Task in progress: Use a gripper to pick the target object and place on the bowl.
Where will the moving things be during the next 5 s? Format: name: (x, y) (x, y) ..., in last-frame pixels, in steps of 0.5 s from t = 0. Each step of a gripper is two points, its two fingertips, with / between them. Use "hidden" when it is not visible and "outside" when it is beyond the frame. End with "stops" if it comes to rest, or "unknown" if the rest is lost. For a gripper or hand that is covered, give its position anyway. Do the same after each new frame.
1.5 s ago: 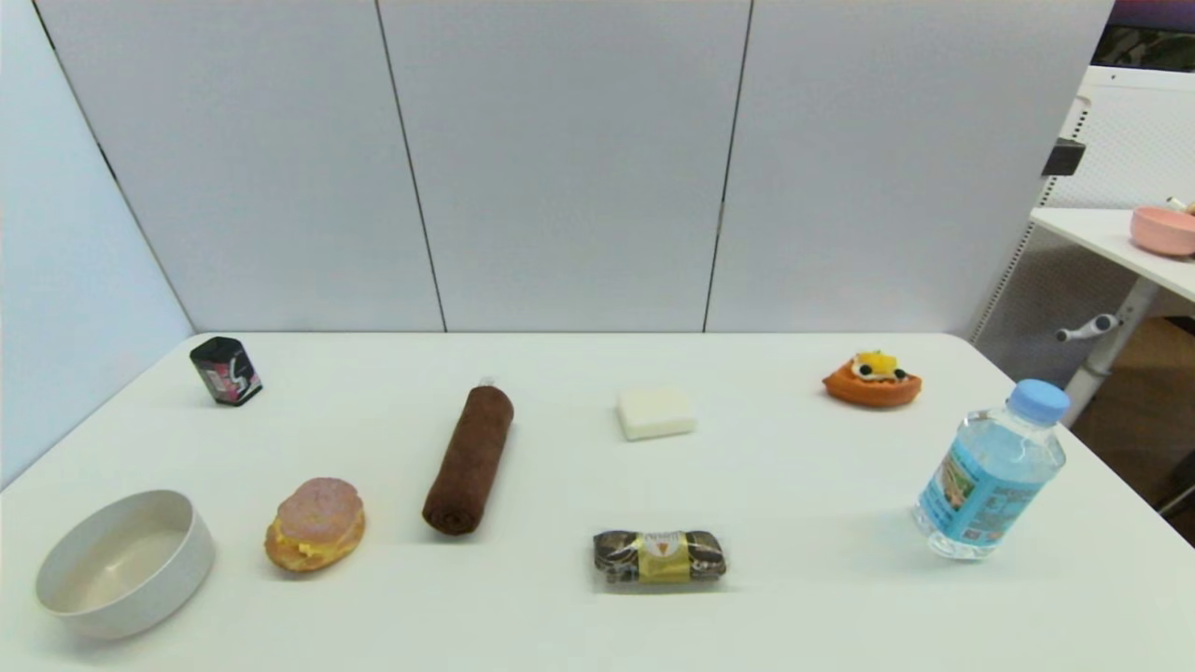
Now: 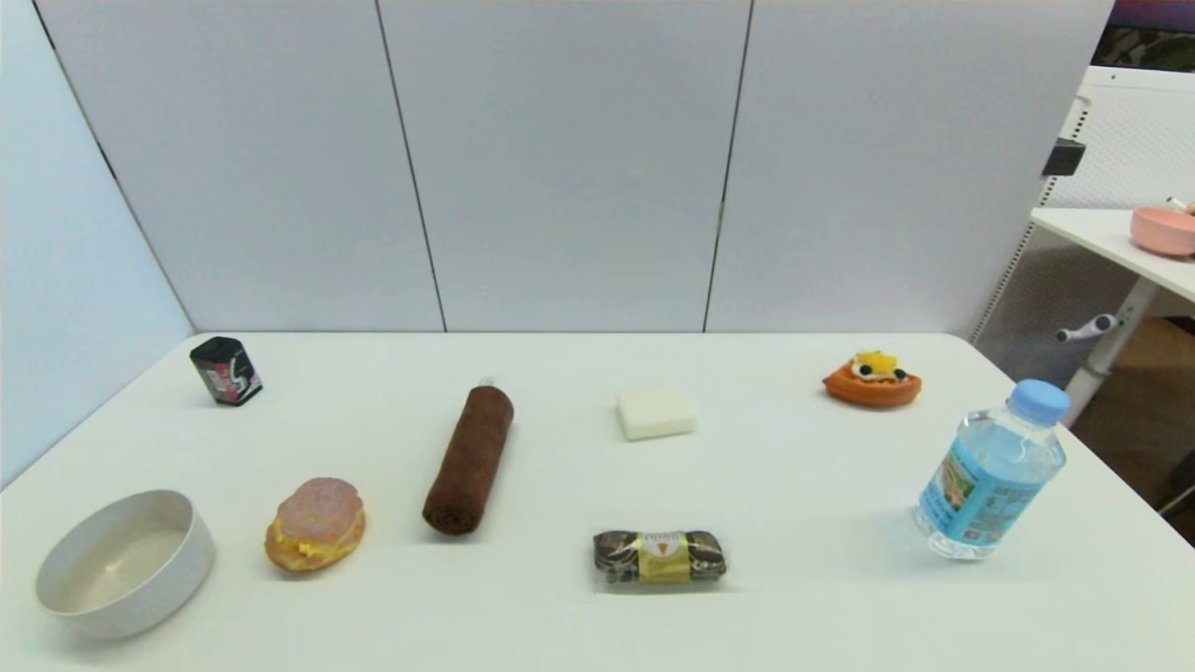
rolled brown towel: (469, 459) (469, 459) (469, 459) (469, 459) (469, 459) (469, 459) (469, 459) (469, 459) (469, 460) (456, 441) (429, 398)
robot's left gripper: outside outside/(66, 630) outside/(96, 318) (220, 218)/(329, 246) (372, 326)/(477, 341) (425, 408)/(515, 426) (439, 441)/(526, 448) (440, 457)/(526, 463) (457, 459)/(514, 463) (474, 465)/(495, 466) (451, 417)/(473, 419)

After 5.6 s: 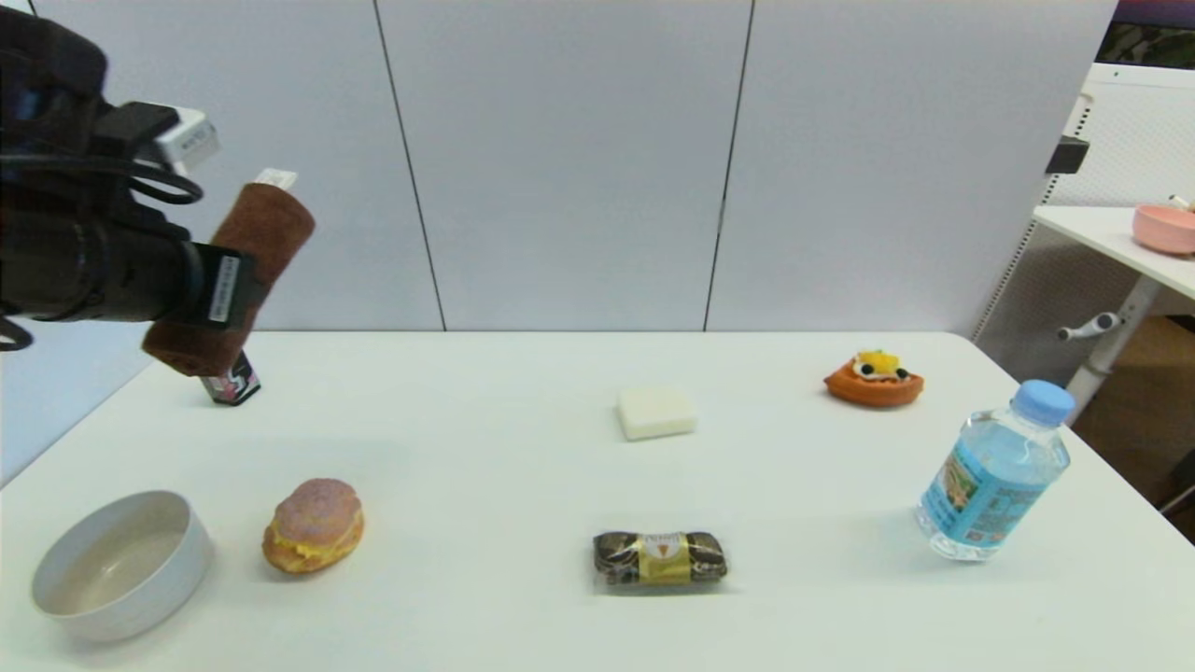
rolled brown towel: (230, 280) (80, 297) (30, 397) (20, 387) (6, 261) (36, 402) (20, 513) (10, 489) (8, 402) (11, 447) (19, 476)
robot's left gripper: (234, 284)/(262, 289) (81, 307)/(117, 310) (32, 400)/(68, 400) (22, 402)/(59, 400) outside (32, 436)/(66, 417) outside/(23, 532) (16, 488)/(50, 481) (9, 392)/(44, 387) (20, 455)/(55, 451) (27, 484)/(61, 481)

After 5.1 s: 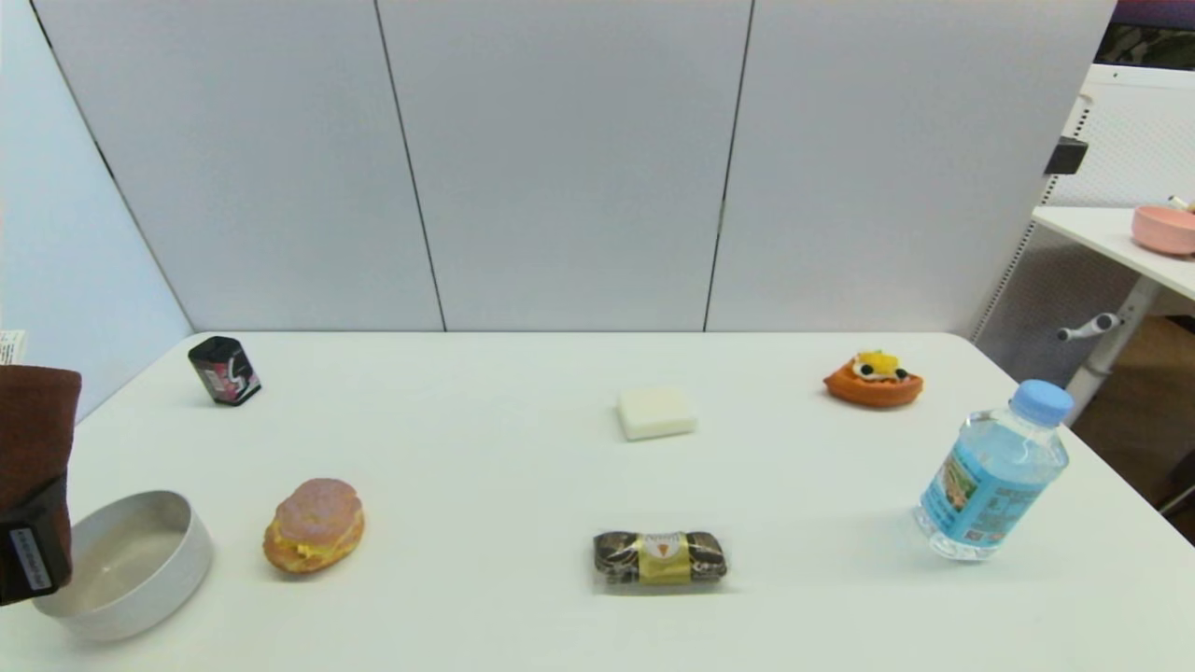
rolled brown towel: (21, 480) (32, 484) (43, 489) (78, 502) (106, 513) stops
robot's left gripper: (28, 485)/(62, 482) (38, 498)/(72, 495) (53, 491)/(87, 487) (37, 499)/(114, 491) (14, 489)/(128, 478) outside/(74, 339) outside outside outside outside outside

